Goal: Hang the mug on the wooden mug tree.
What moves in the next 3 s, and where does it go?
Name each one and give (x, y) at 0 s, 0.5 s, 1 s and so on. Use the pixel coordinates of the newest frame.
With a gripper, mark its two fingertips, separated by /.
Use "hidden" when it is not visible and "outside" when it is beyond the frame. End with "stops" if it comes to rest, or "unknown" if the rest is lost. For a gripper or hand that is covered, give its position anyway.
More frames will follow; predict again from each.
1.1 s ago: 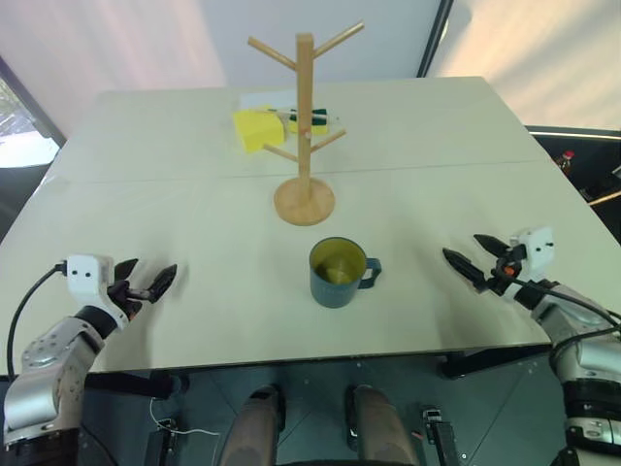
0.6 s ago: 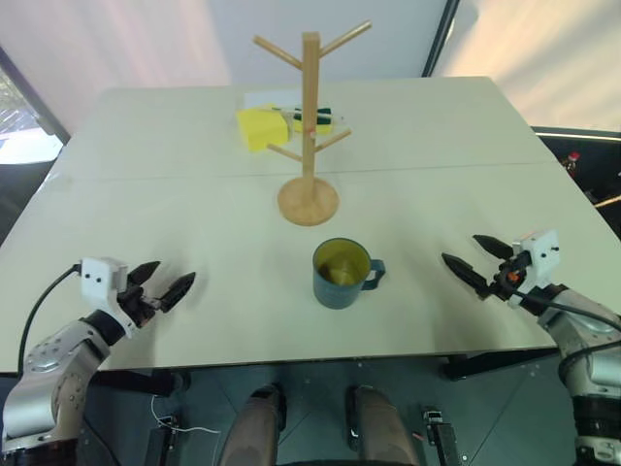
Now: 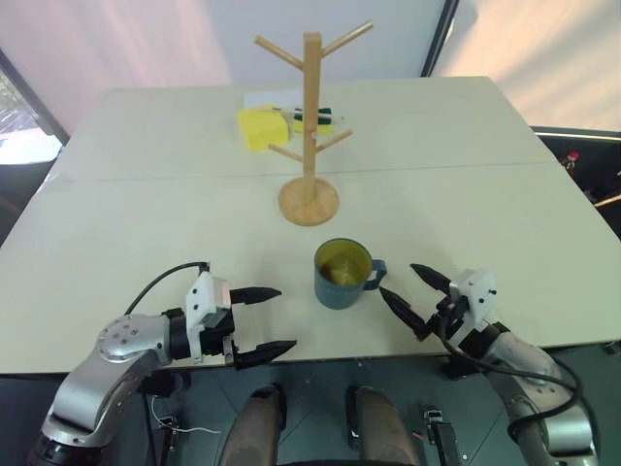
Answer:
blue mug with yellow interior: (343, 274) (343, 274) (349, 274) (342, 247) (309, 187) (292, 171) (278, 162)
left gripper: (282, 292)/(297, 342) (285, 291)/(300, 343) (281, 288)/(297, 337) (260, 265)/(281, 308) (231, 226)/(260, 262) (225, 203)/(256, 239) (214, 185)/(248, 221)
right gripper: (378, 286)/(409, 264) (373, 288)/(403, 267) (372, 273)/(387, 262) (359, 233)/(365, 228) (324, 169)/(330, 163) (306, 154)/(312, 148) (290, 144)/(296, 138)

